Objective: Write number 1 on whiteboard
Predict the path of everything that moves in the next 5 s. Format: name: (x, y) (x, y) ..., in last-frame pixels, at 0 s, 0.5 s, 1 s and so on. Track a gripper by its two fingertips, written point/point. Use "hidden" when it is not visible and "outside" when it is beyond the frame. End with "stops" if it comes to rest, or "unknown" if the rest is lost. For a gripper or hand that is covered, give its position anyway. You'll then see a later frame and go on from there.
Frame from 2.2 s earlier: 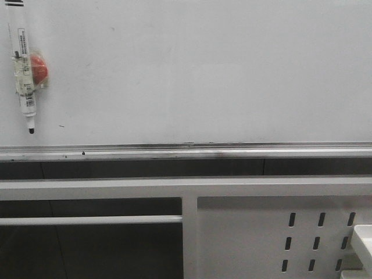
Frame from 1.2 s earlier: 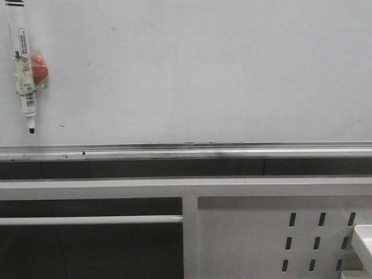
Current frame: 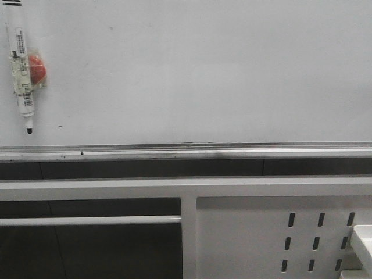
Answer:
white marker with taped red magnet: (24, 65) (24, 65) (24, 65) (24, 65) (24, 65) (24, 64) (22, 64) (46, 67) (48, 33) (68, 51) (81, 73)
robot's left gripper: outside outside outside outside (22, 149)/(46, 152) (33, 118)/(58, 119) (33, 105)/(41, 105) (57, 109)/(63, 110) (62, 77)/(68, 78) (71, 86)/(76, 89) (73, 155)/(75, 162)
robot's right gripper: outside outside outside outside outside outside outside outside outside outside (210, 10)/(212, 8)

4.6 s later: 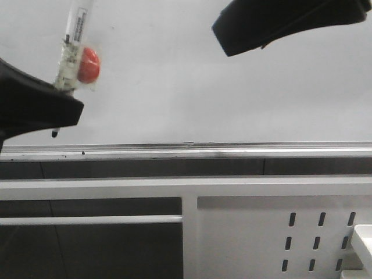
white marker with taped red magnet: (73, 58) (83, 76) (94, 94) (99, 102) (100, 103) (99, 105) (135, 86) (187, 60) (232, 42) (244, 39) (233, 26)
robot's left gripper: (72, 103)/(76, 107) (71, 164)/(73, 172) (79, 159)/(79, 169) (89, 143)/(89, 153) (89, 143)/(89, 152) (89, 144)/(89, 153) (78, 104)/(85, 141) (10, 7)/(14, 10) outside outside outside
robot's right gripper: outside (200, 13)/(204, 9) (192, 23)/(210, 6) (158, 26)/(178, 9) (156, 28)/(174, 13) (161, 22)/(169, 16) (177, 4)/outside outside outside outside outside

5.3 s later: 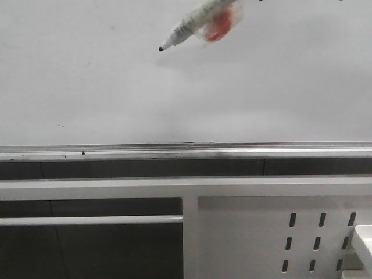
white marker with taped red magnet: (216, 6) (212, 33) (208, 59) (197, 92) (172, 104) (144, 79) (123, 69) (120, 61) (126, 63) (120, 61) (103, 52)
robot's left gripper: outside outside outside outside outside (71, 91)/(77, 114) (113, 96)/(120, 117) (110, 96)/(117, 117) (111, 105)/(113, 111) (110, 108)/(112, 114) (94, 118)/(98, 121)
robot's right gripper: outside outside outside (253, 34)/(261, 32) (220, 23)/(227, 20) outside outside outside outside outside outside

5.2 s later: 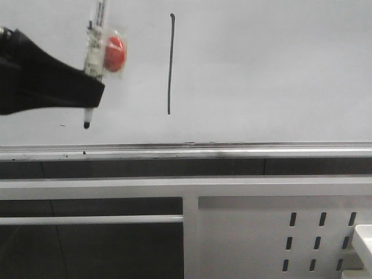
white marker with taped red magnet: (96, 49) (57, 2) hidden (47, 55) (61, 75) (67, 77) (68, 76) (55, 72) (40, 68) (24, 63) (25, 67)
robot's left gripper: (93, 88)/(97, 90) (8, 54)/(12, 52) (11, 100)/(16, 99) (62, 82)/(68, 80) (68, 119)/(73, 118) (71, 113)/(76, 113) (74, 113)/(79, 113) (75, 107)/(81, 106) (73, 105)/(79, 104) (33, 97)/(40, 96) (16, 103)/(23, 102)

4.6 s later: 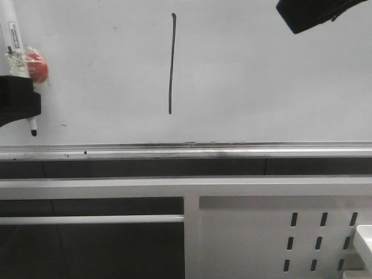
white marker with taped red magnet: (21, 62) (27, 68) (32, 74) (42, 73) (48, 72) stops
robot's left gripper: (29, 102)/(36, 100) (20, 102)/(28, 101) (39, 113)/(46, 113) (47, 110)/(57, 110) (44, 107)/(68, 108) (3, 91)/(25, 90) outside outside outside outside outside

